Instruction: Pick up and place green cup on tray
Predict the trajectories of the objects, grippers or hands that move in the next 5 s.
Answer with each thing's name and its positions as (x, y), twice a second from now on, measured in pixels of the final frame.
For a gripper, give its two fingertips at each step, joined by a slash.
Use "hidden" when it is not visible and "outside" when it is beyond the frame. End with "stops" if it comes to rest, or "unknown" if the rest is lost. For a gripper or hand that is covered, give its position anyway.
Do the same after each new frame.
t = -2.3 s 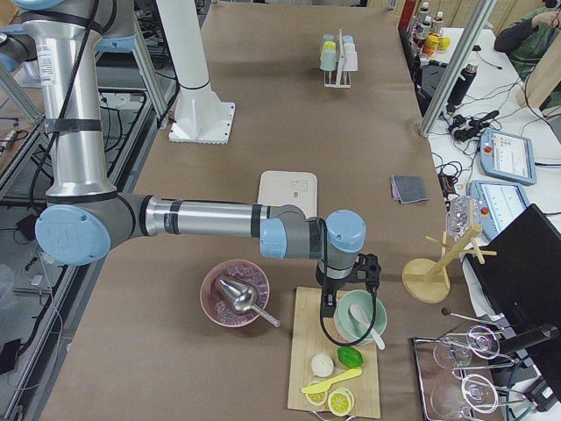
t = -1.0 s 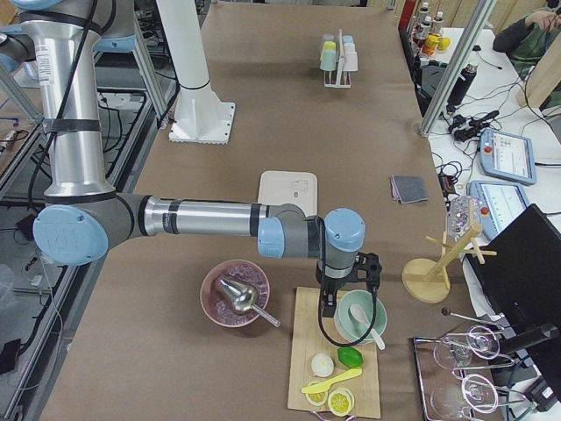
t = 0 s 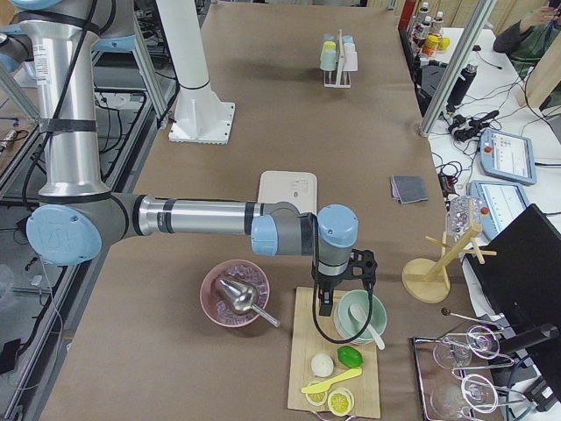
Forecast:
robot's left gripper: outside/(306, 1) (314, 2)/(308, 9) (322, 9)/(314, 18) (315, 18)/(303, 27) (306, 25)/(290, 33) (321, 33)/(303, 37) (333, 42)/(315, 42) (338, 57)/(323, 51) (333, 63)/(318, 56) (330, 64)/(315, 57) (329, 67)/(316, 59)
robot's right gripper: (324, 279)/(324, 311) (326, 276)/(326, 307) (328, 248)/(327, 276) (319, 217)/(314, 243) (297, 217)/(293, 242) (289, 228)/(286, 252) (287, 230)/(284, 253) (288, 228)/(286, 247) (287, 230)/(286, 245) stops

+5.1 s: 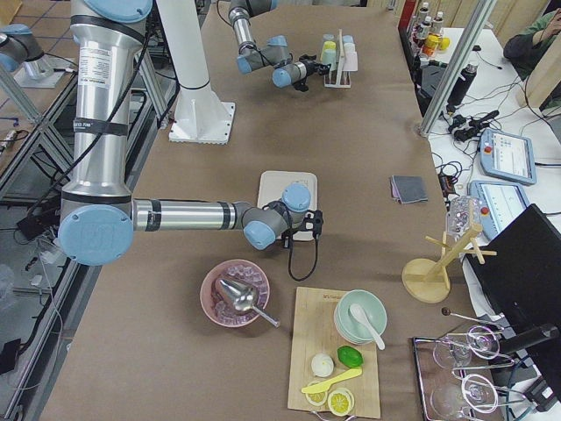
cream rectangular tray: (287, 205) (287, 205) (288, 204) (294, 199) (306, 190) (317, 180) (328, 160) (336, 142) (332, 133) (328, 123) (325, 122)
green cup: (328, 60) (328, 60) (328, 60) (328, 60) (329, 59) (330, 59) (331, 59) (331, 58) (328, 53) (325, 48) (323, 54)
robot's left gripper: (330, 67)/(316, 59) (331, 66)/(318, 58) (333, 64)/(320, 56) (335, 63)/(322, 55) (337, 63)/(324, 55) (339, 62)/(326, 54) (339, 60)/(328, 53) (339, 58)/(329, 52) (338, 46)/(328, 41) (333, 42)/(322, 40) (322, 52)/(310, 60)
robot's right gripper: (286, 233)/(285, 244) (285, 234)/(284, 245) (285, 235)/(284, 244) (285, 237)/(285, 237) (297, 231)/(296, 232) (317, 218)/(317, 219) (338, 189)/(338, 190) (336, 169)/(336, 170) (328, 157)/(328, 158) (328, 145)/(328, 146) (324, 141)/(324, 142)

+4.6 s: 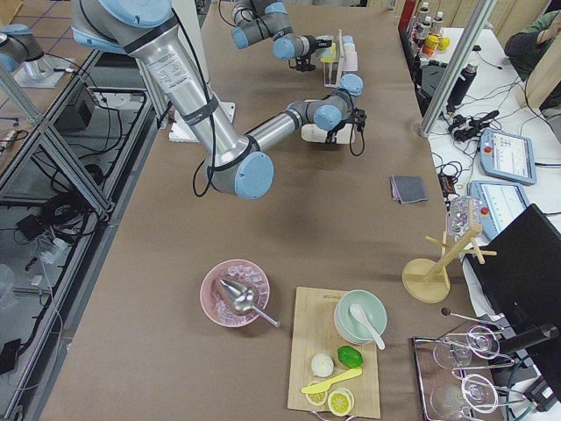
green cup: (324, 46) (323, 57) (322, 67) (325, 76) (333, 84) (337, 95) (338, 103) (335, 107) (331, 110) (329, 113) (328, 114)
robot's left gripper: (330, 44)/(318, 44) (318, 57)/(308, 67) (314, 66)/(309, 79) (320, 78)/(317, 90) (335, 91)/(333, 102) (339, 101)/(336, 112) (336, 107)/(334, 118) (332, 113)/(331, 124) (329, 115)/(329, 126) stops
robot's right gripper: (327, 143)/(327, 144) (323, 142)/(323, 142) (322, 141)/(323, 145) (332, 134)/(332, 152) (344, 143)/(343, 164) (350, 170)/(353, 193) (346, 213)/(357, 237) (317, 259)/(322, 288) (312, 259)/(312, 289) stops

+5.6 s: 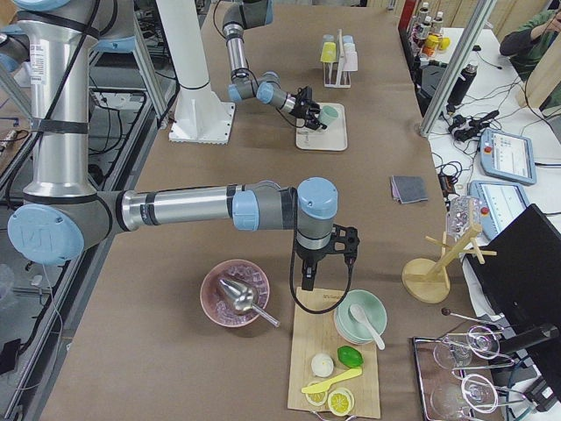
robot's left gripper: (327, 118)/(327, 128) (326, 119)/(326, 129) (324, 118)/(324, 130) (322, 116)/(322, 131) (323, 111)/(322, 124) (323, 103)/(321, 116) (335, 86)/(329, 98) (354, 65)/(348, 76) (363, 33)/(357, 45) (359, 5)/(354, 16) outside/(337, 4)

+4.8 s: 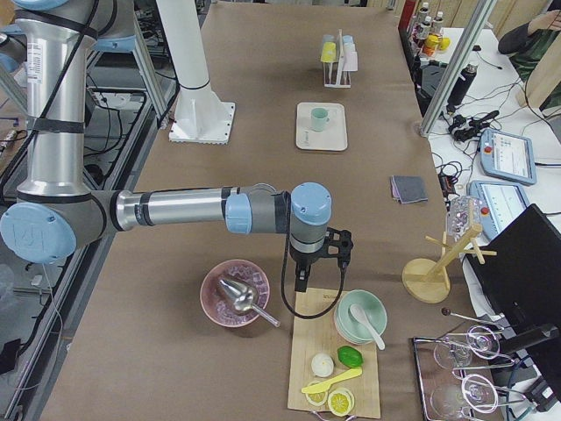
robot's left gripper: outside/(346, 6) outside/(323, 5) outside/(317, 2) stops

